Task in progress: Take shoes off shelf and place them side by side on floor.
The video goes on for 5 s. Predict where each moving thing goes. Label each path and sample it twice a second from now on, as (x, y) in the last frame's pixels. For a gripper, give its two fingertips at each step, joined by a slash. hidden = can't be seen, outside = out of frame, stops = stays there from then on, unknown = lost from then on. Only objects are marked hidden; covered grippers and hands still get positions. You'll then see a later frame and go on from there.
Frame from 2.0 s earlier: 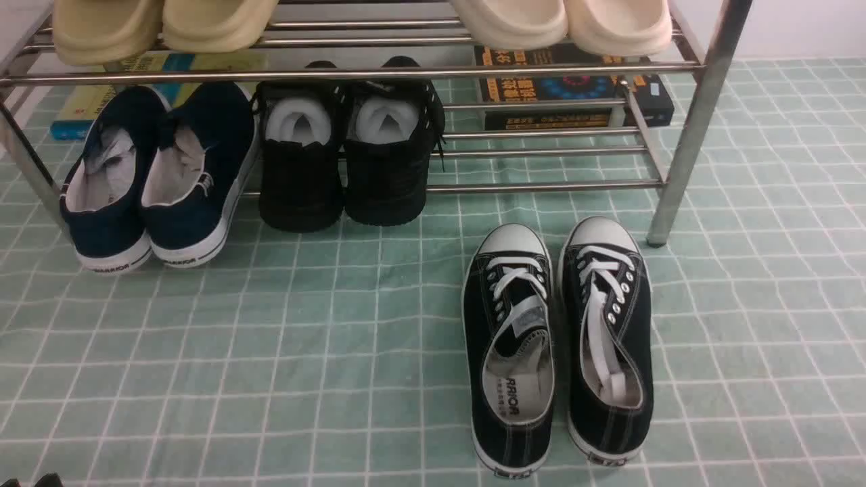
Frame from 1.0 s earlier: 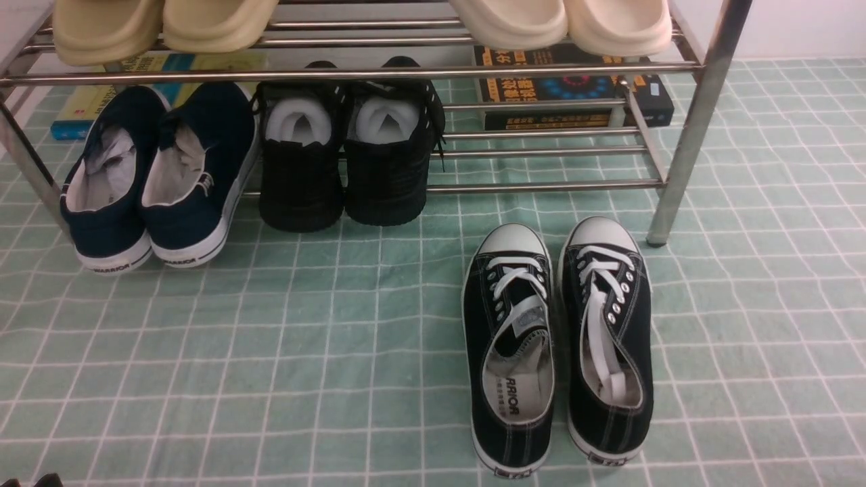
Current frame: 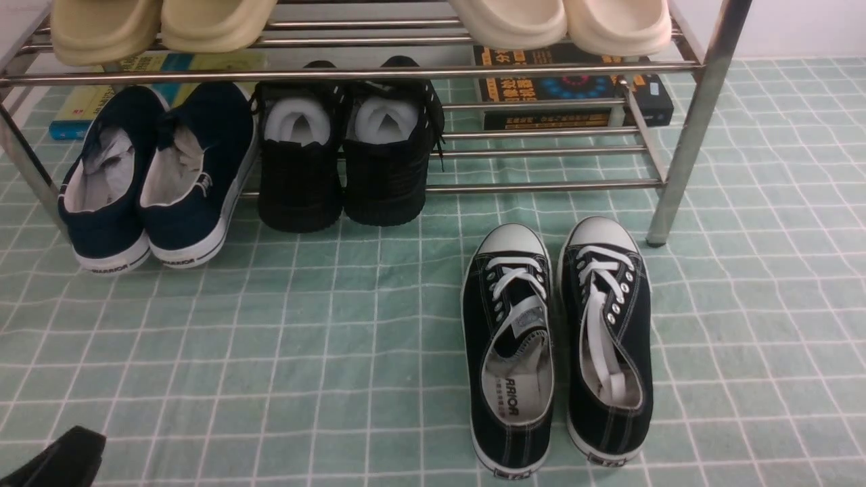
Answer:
navy slip-on shoe: (114, 180) (114, 180) (114, 180) (114, 180) (114, 180) (108, 188) (82, 217) (32, 271) (57, 324) (94, 367) (103, 371)
robot's left gripper: (84, 459)/(87, 442) (27, 335)/(27, 335) outside (44, 171)/(58, 167) (48, 198)/(95, 187) (65, 212)/(83, 208) (7, 195)/(13, 194) outside outside/(1, 370) (30, 401)/(36, 399) (9, 406)/(38, 391)

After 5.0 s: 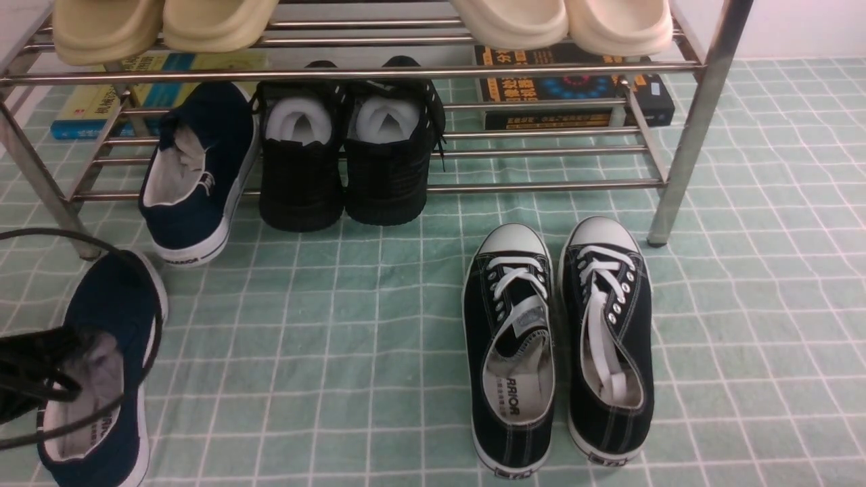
navy slip-on shoe: (199, 174) (199, 174) (199, 174) (201, 177) (193, 212) (147, 326) (181, 321) (203, 314) (212, 327) (218, 345) (219, 356)
robot's left gripper: (9, 406)/(38, 391) outside/(25, 233) (122, 197)/(161, 180) (154, 213)/(177, 203) (148, 223)/(151, 222) (86, 360)/(90, 359) (130, 367)/(133, 365) (166, 357)/(169, 355) (150, 367)/(154, 366) (156, 379)/(168, 374) (92, 306)/(140, 298)

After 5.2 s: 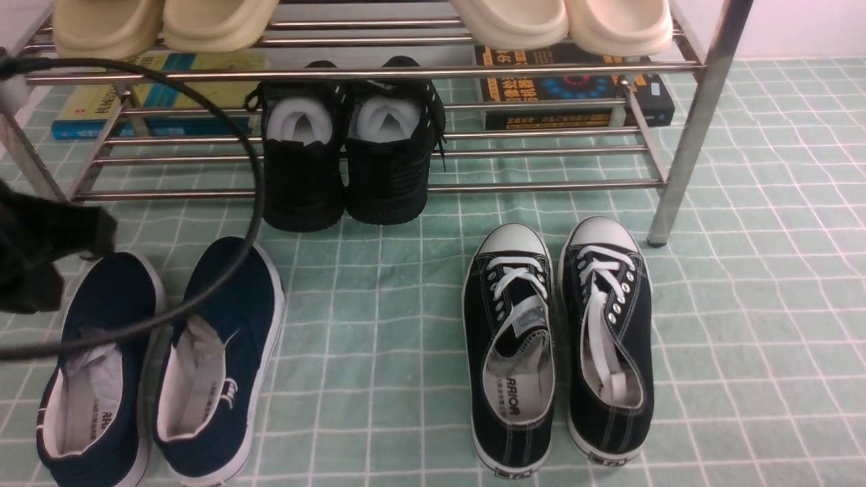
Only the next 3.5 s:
robot's left gripper: (40, 294)/(56, 293) (15, 469)/(15, 469) (10, 436)/(10, 436) (15, 456)/(18, 457) outside stops

